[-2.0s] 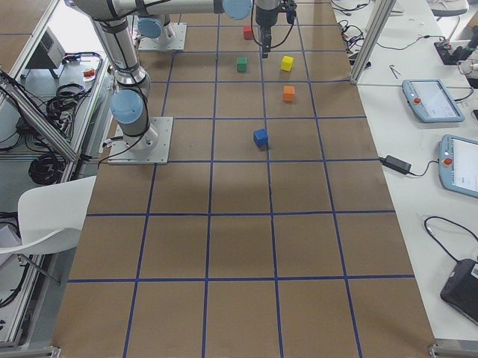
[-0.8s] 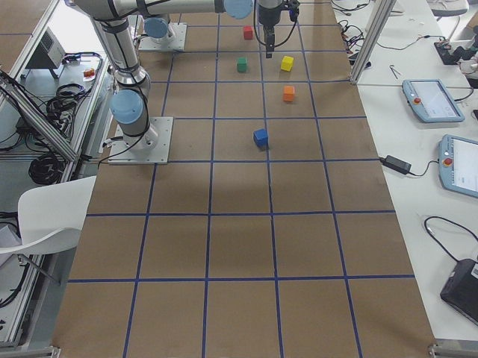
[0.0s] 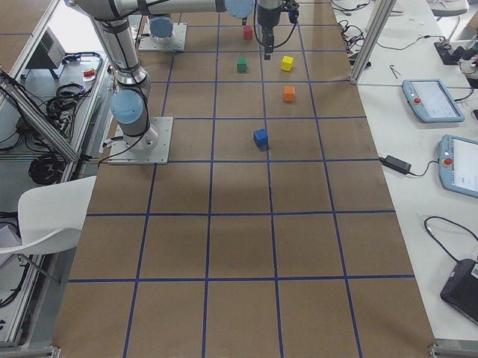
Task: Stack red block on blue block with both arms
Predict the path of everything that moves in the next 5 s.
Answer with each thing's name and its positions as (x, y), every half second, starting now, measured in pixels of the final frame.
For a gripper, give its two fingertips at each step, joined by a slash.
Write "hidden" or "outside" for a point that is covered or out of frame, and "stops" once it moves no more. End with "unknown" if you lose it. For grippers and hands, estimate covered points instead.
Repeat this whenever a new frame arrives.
red block: (248, 33) (248, 33) (248, 33) hidden hidden (266, 56) (261, 68) (256, 81) (254, 85) (252, 88) (252, 89)
robot's left gripper: (243, 17)/(243, 25) (244, 21)/(244, 30) (245, 26)/(245, 35) (245, 28)/(245, 34) (257, 24)/(256, 30) (266, 40)/(266, 46) (259, 67)/(259, 73) (252, 82)/(251, 88) (251, 79)/(250, 89) (258, 56)/(258, 67) (262, 21)/(263, 30)
robot's right gripper: (265, 45)/(267, 59) (265, 45)/(267, 60) (264, 46)/(266, 61) (263, 47)/(265, 61) (263, 47)/(265, 61) (263, 47)/(265, 61) (263, 47)/(265, 62) (263, 48)/(265, 63) (263, 48)/(265, 63) (261, 48)/(262, 63) (256, 51)/(257, 65)

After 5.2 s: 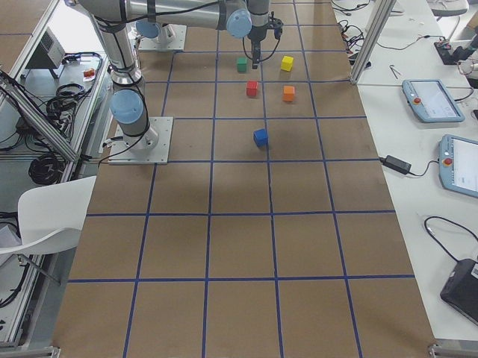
red block: (252, 89) (252, 89) (252, 89) (252, 89) (252, 89) (252, 89) (255, 92) (259, 96) (260, 108) (261, 121) (261, 131)
robot's left gripper: (261, 9)/(261, 19) outside outside outside stops
robot's right gripper: (254, 55)/(255, 68) (251, 73)/(251, 86) (253, 79)/(251, 92) (254, 79)/(252, 92) (254, 80)/(252, 93) (254, 84)/(252, 92) (257, 83)/(255, 90) (261, 91)/(261, 99) (263, 112)/(265, 121) (263, 124)/(267, 133) (261, 127)/(266, 136)

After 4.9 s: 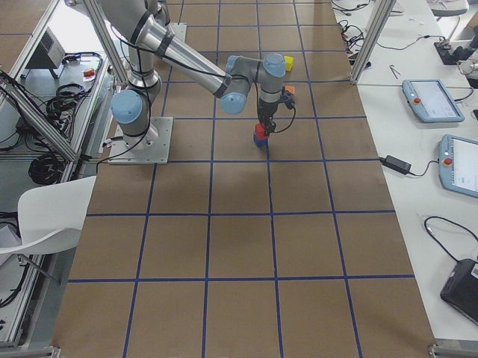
robot's right gripper: (262, 127)/(266, 136) (259, 126)/(264, 134) (260, 125)/(265, 134) (261, 124)/(266, 133) (261, 124)/(266, 133) (261, 124)/(266, 133) (261, 121)/(269, 134) (269, 102)/(277, 118) (270, 59)/(274, 74) (268, 51)/(272, 65) (268, 50)/(271, 65)

